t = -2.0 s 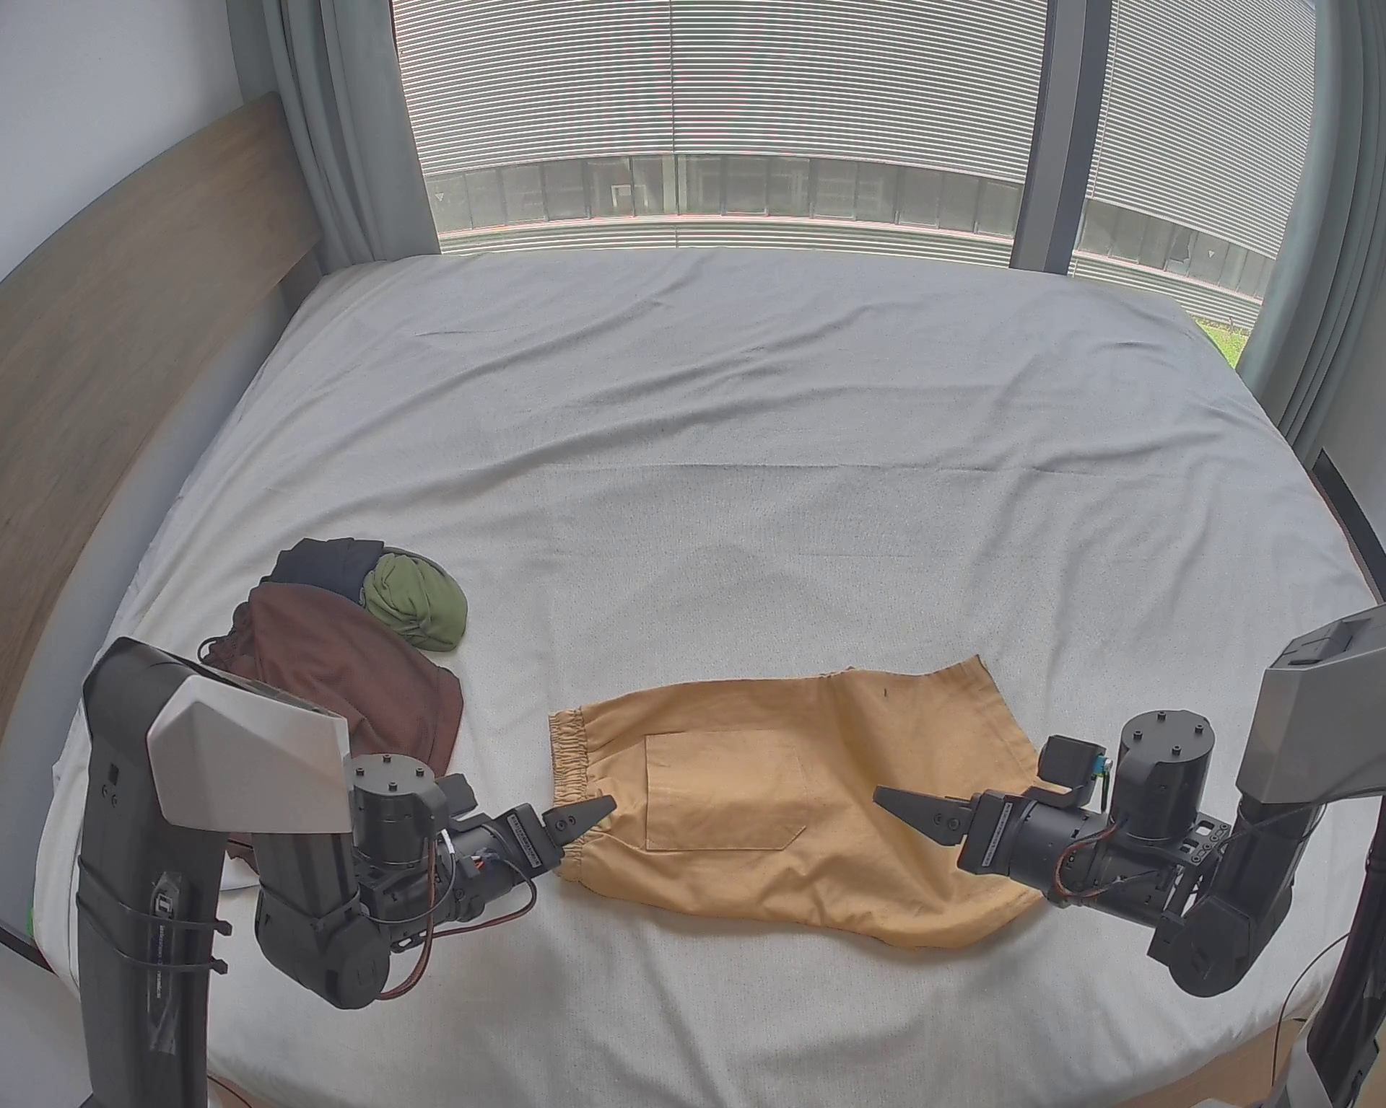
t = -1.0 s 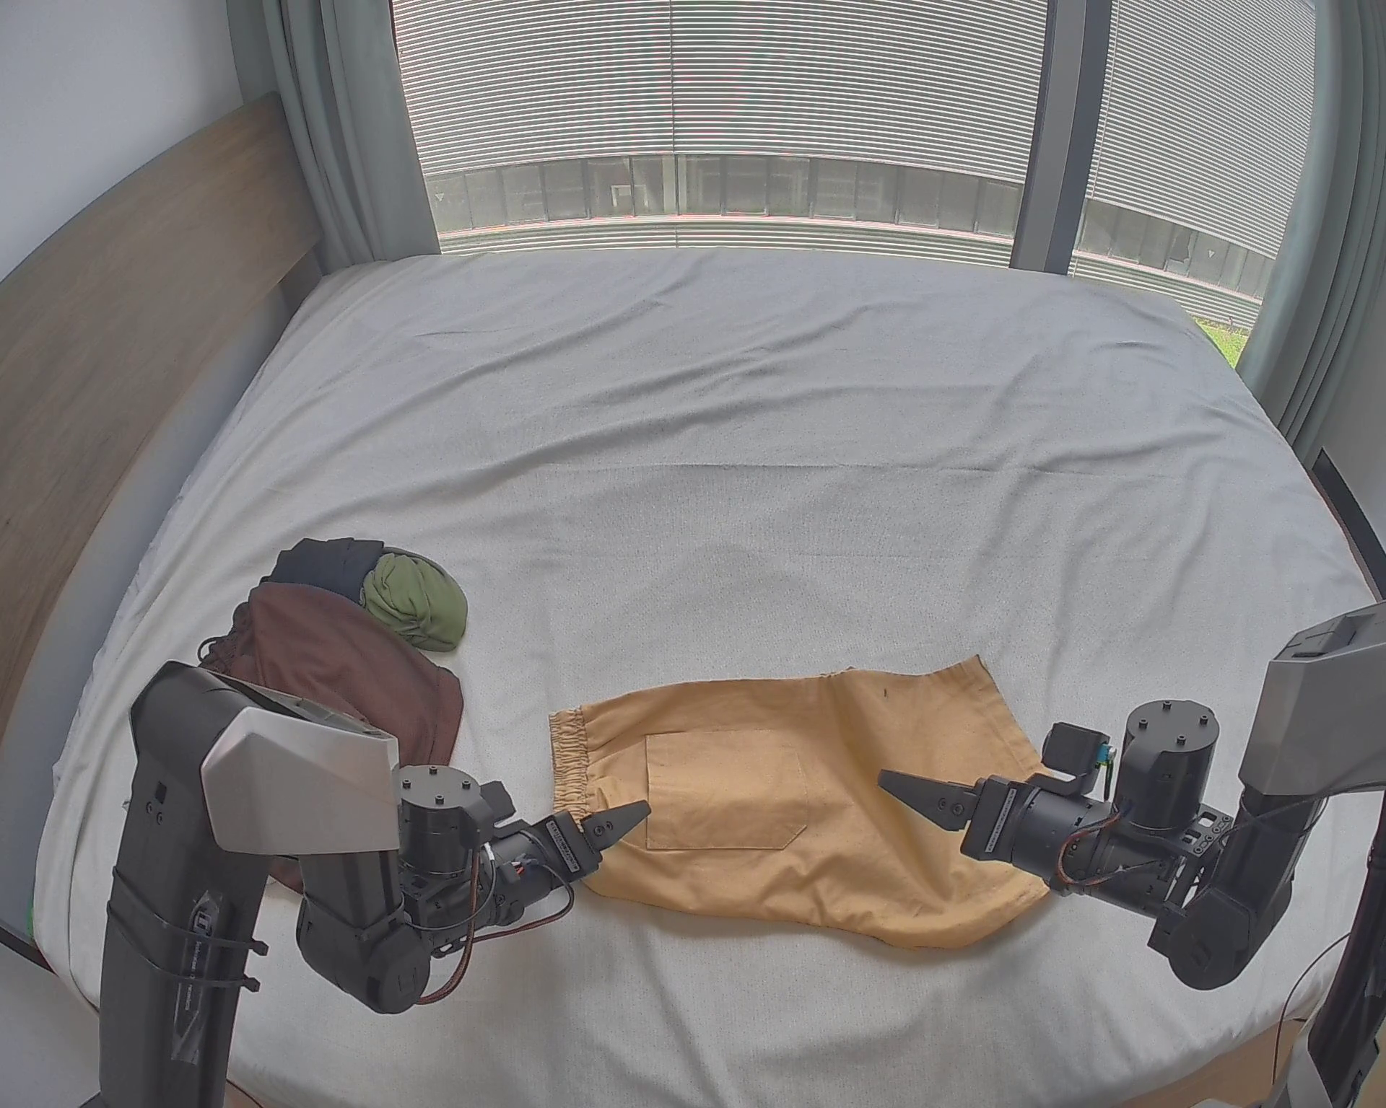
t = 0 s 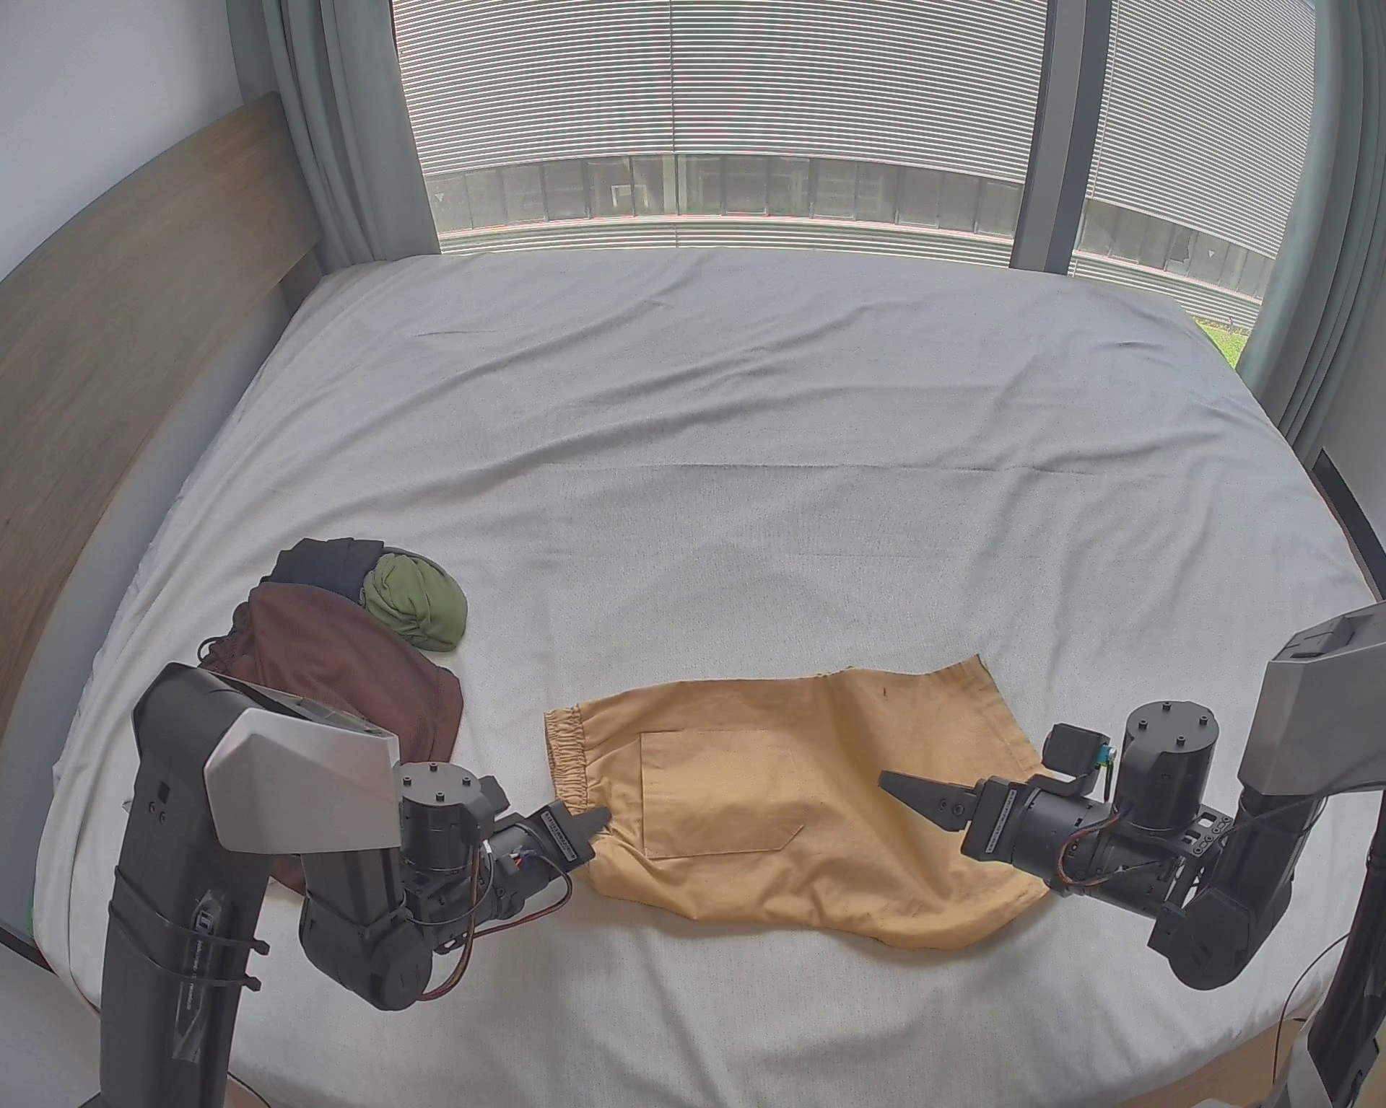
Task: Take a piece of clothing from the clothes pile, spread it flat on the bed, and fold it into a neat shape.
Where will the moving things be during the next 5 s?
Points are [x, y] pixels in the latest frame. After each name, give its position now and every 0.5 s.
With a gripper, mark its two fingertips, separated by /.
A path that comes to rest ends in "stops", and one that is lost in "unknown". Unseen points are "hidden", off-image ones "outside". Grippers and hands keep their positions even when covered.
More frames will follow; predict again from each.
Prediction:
tan shorts: [803, 803] [786, 803] [747, 805] [716, 812] [699, 818] [714, 820] [746, 819] [778, 818] [801, 820] [814, 827] [819, 831]
robot's left gripper: [598, 814]/[605, 810] [555, 808]/[563, 803] [502, 786]/[509, 780] [472, 782]/[478, 777] [430, 789]/[436, 784] [498, 769]/[505, 765] [594, 752]/[601, 749] [676, 750]/[685, 747] [736, 756]/[744, 753] [795, 785]/[803, 783] [816, 799]/[824, 797]
robot's right gripper: [886, 771]/[951, 783] [899, 765]/[962, 779] [898, 769]/[962, 782] [896, 771]/[960, 784] [895, 773]/[959, 786] [902, 766]/[965, 780] [922, 746]/[983, 764] [947, 723]/[1006, 746] [973, 698]/[1028, 725] [979, 688]/[1034, 716] [979, 687]/[1034, 715]

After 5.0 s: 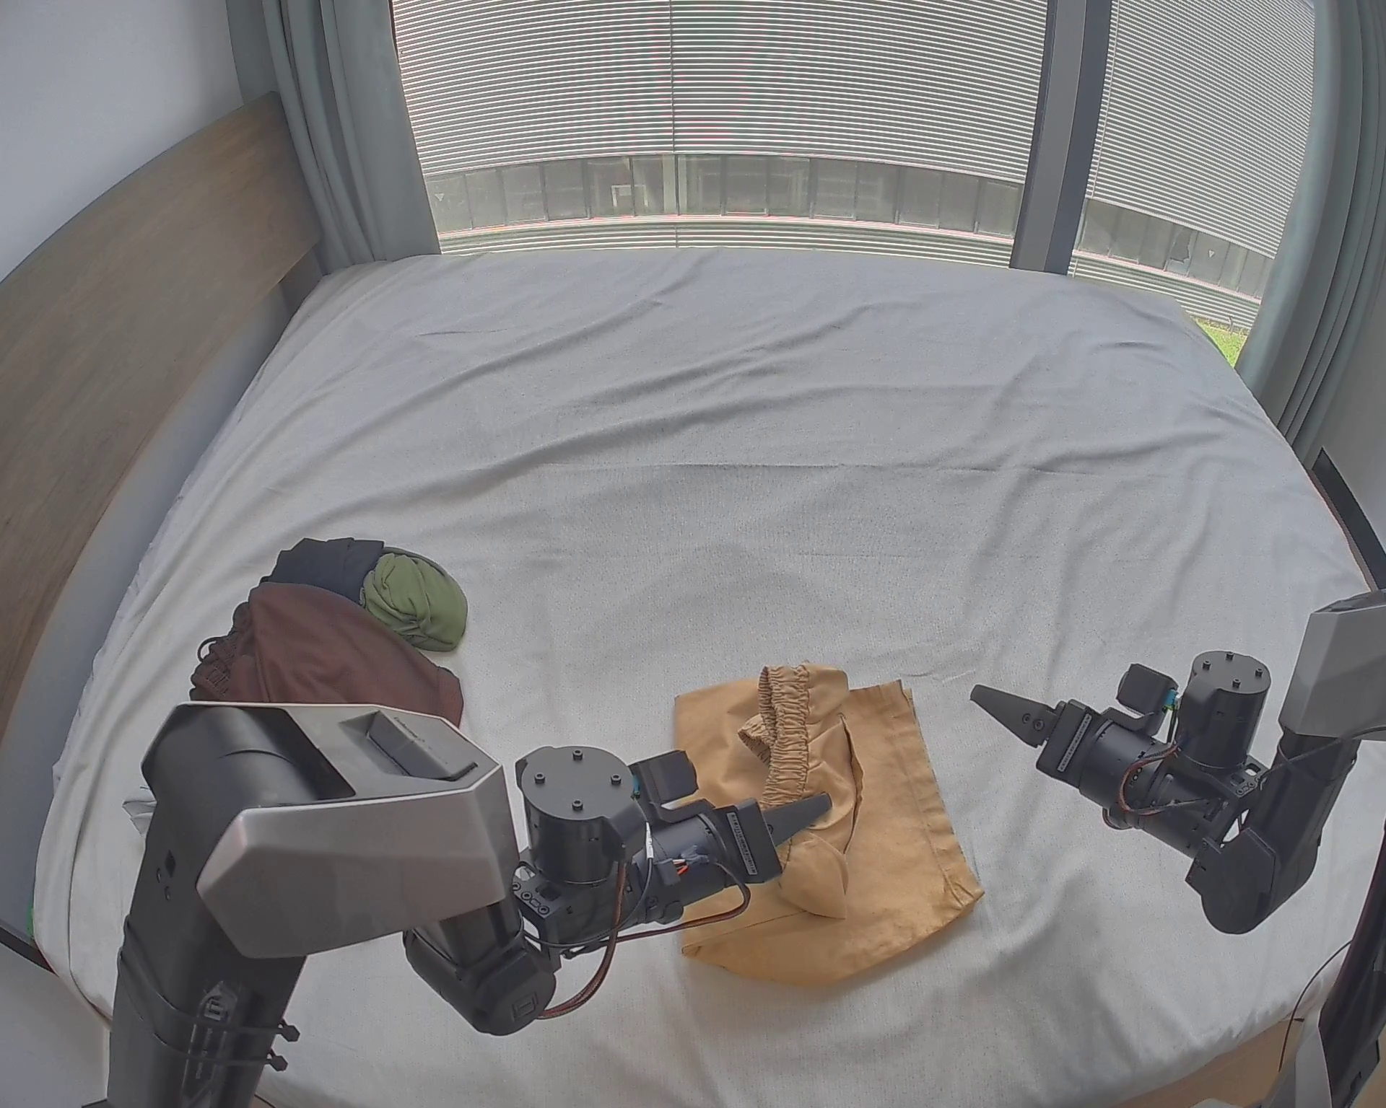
robot's left gripper: [816, 799]/[824, 797] [820, 804]/[828, 802] [802, 807]/[867, 796] [781, 794]/[855, 778] [663, 768]/[731, 744] [456, 748]/[488, 740] [408, 777]/[457, 816] [403, 799]/[459, 870] [401, 811]/[457, 888] stops
robot's right gripper: [979, 687]/[1034, 715] [980, 683]/[1035, 712] [981, 681]/[1035, 710] [979, 686]/[1034, 714] [974, 697]/[1030, 724] [962, 722]/[1020, 747] [953, 776]/[1014, 795] [941, 834]/[1004, 850] [924, 864]/[989, 878] [892, 876]/[957, 891] [870, 876]/[936, 892]

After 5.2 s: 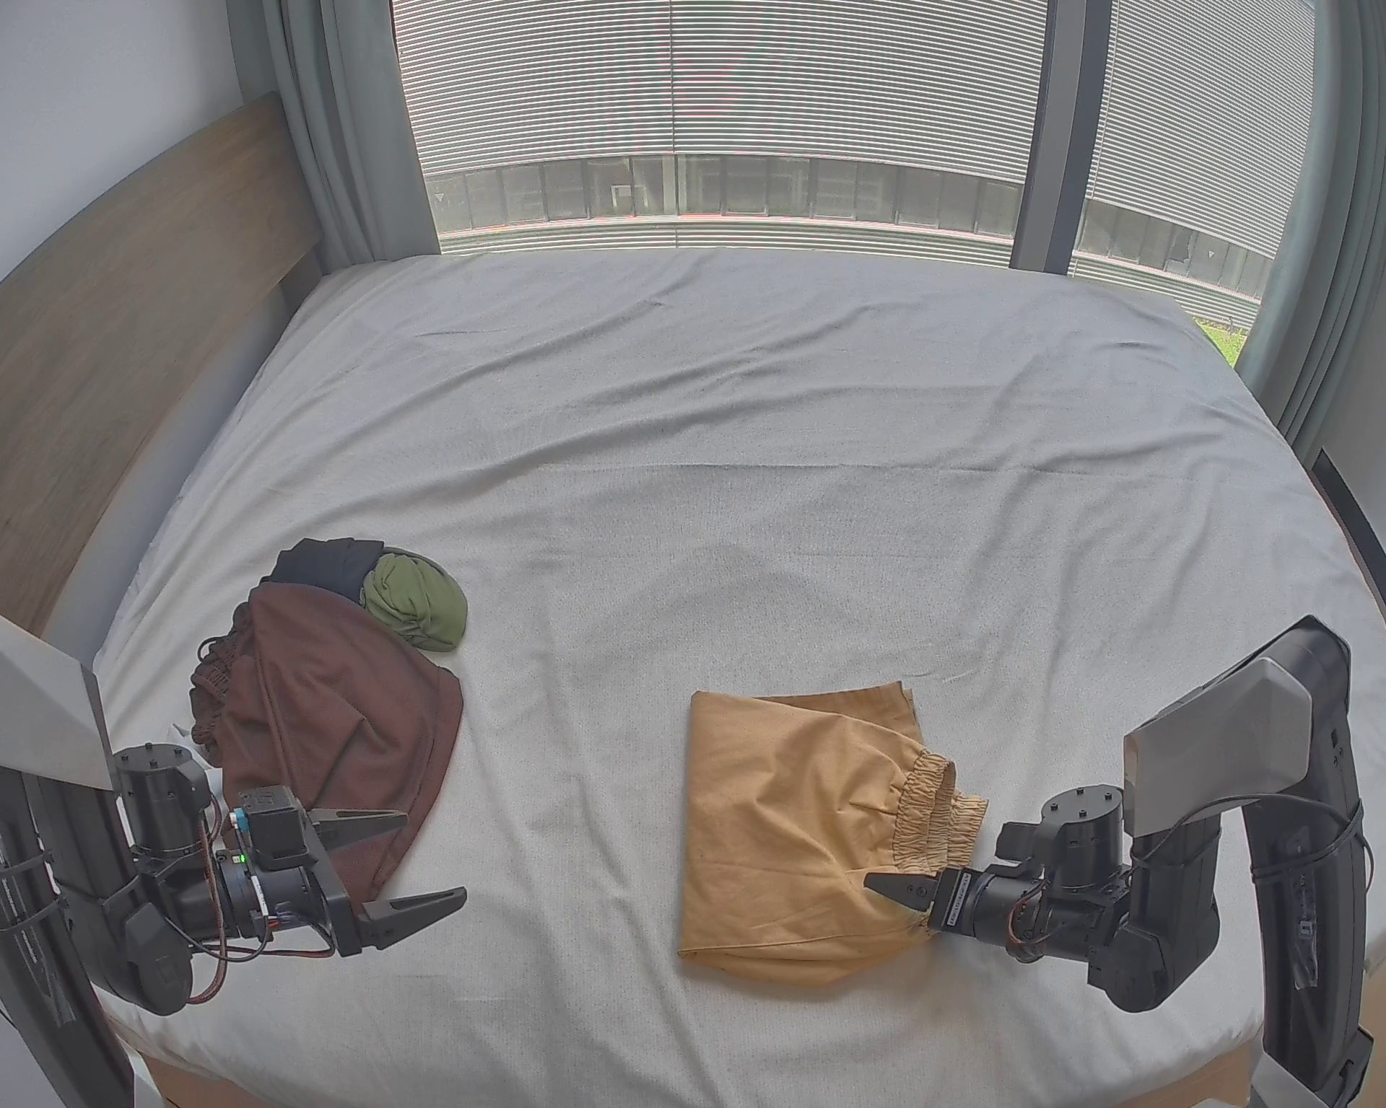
tan shorts: [825, 835] [822, 833] [819, 831] [810, 820] [808, 794] [795, 729] [767, 645] [747, 582] [725, 545] [695, 580] [732, 645]
robot's right gripper: [870, 875]/[935, 891] [900, 882]/[910, 885] [892, 868]/[904, 871] [874, 827]/[886, 829] [866, 769]/[878, 770] [841, 679]/[852, 682] [806, 582]/[817, 587] [786, 514]/[798, 520] [758, 478]/[769, 485] [722, 512]/[734, 517] [789, 604]/[800, 608]

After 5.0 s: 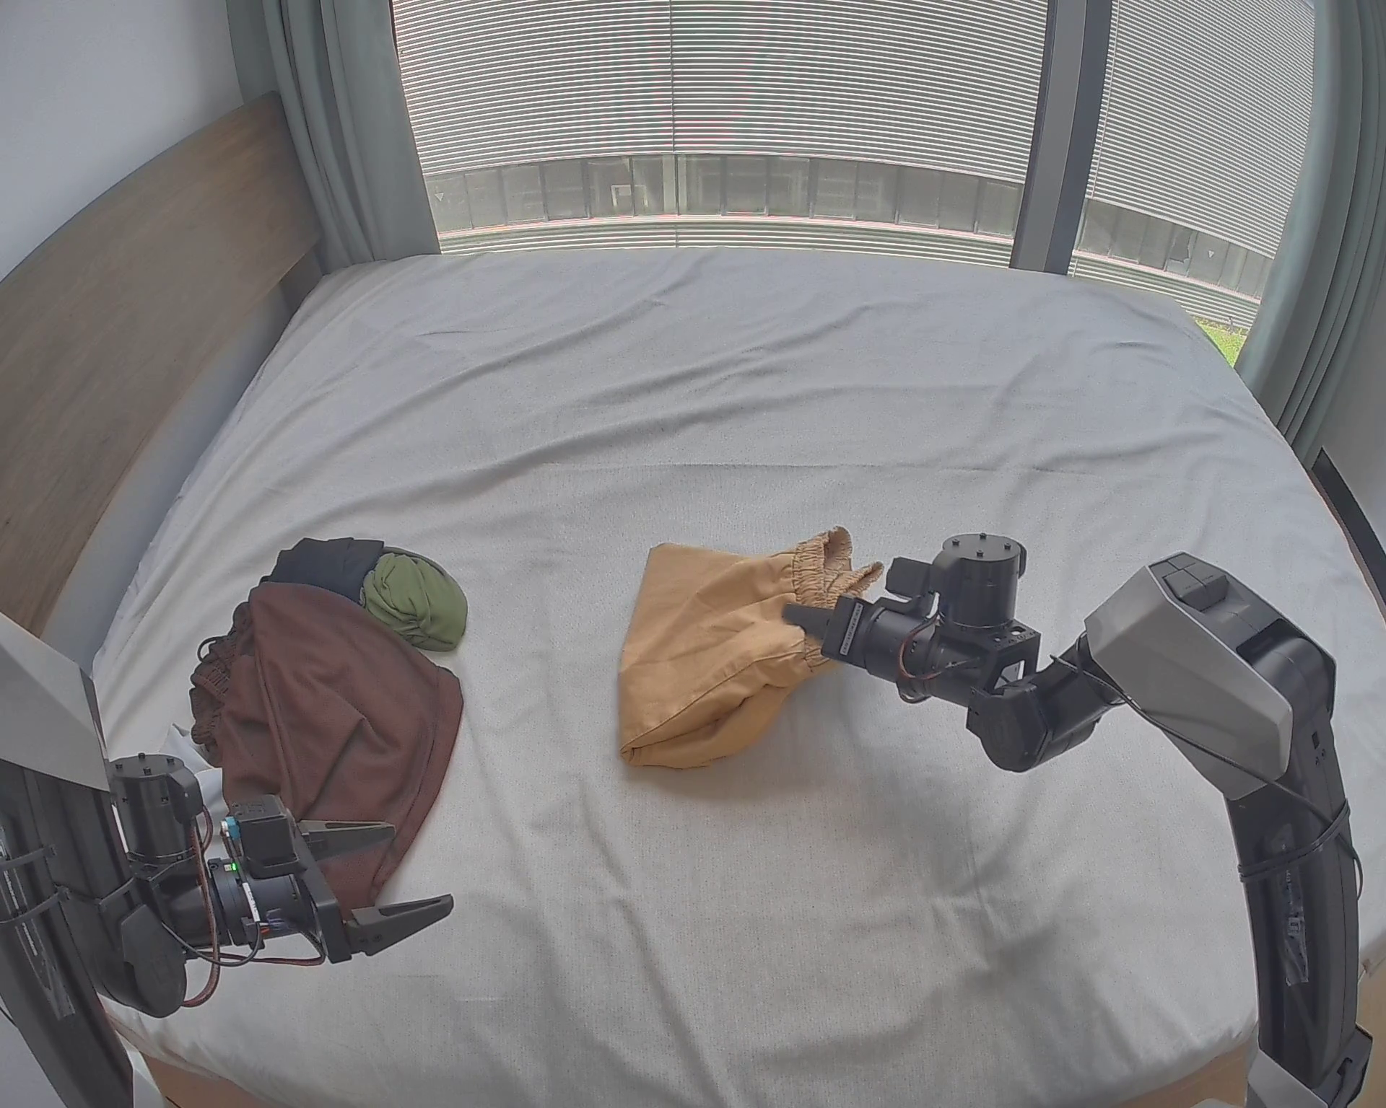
tan shorts: [732, 645] [751, 658] stops
robot's left gripper: [391, 829]/[446, 900] [394, 834]/[448, 905] [394, 835]/[448, 905] [393, 832]/[447, 902] [391, 830]/[445, 899] [389, 830]/[442, 899] [388, 829]/[441, 898] [378, 814]/[430, 884] [330, 720]/[377, 798] [336, 831]/[382, 934] [308, 972]/[361, 1105]
robot's right gripper: [789, 604]/[800, 608] [827, 654]/[838, 658] [829, 646]/[884, 666] [878, 523]/[932, 552] [799, 553]/[861, 570] [792, 615]/[855, 627] [810, 634]/[873, 647] [826, 601]/[892, 617] [956, 495]/[1024, 515] [1187, 648]/[1226, 631] [1305, 871]/[1335, 816]

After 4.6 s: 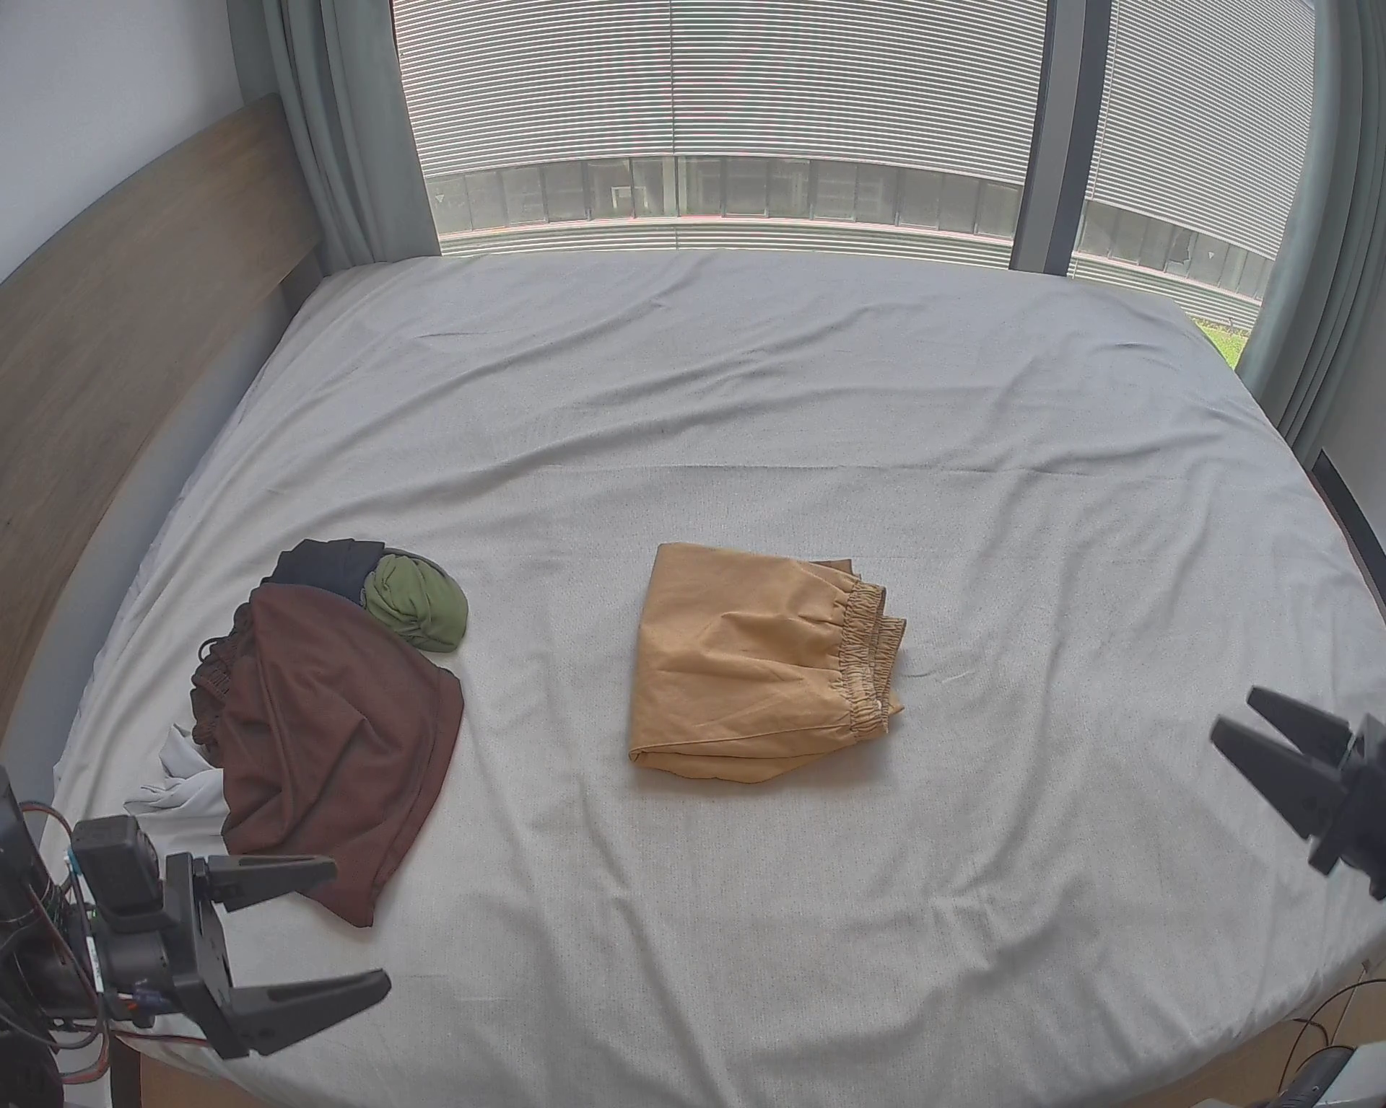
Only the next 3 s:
robot's left gripper: [331, 860]/[379, 970] [304, 991]/outside [286, 1067]/outside [176, 984]/outside [69, 918]/[170, 990] stops
robot's right gripper: [1220, 710]/[1255, 681] [1310, 896]/[1343, 840] [1313, 931]/[1365, 873] [1317, 913]/outside [1317, 914]/[1385, 872] stops

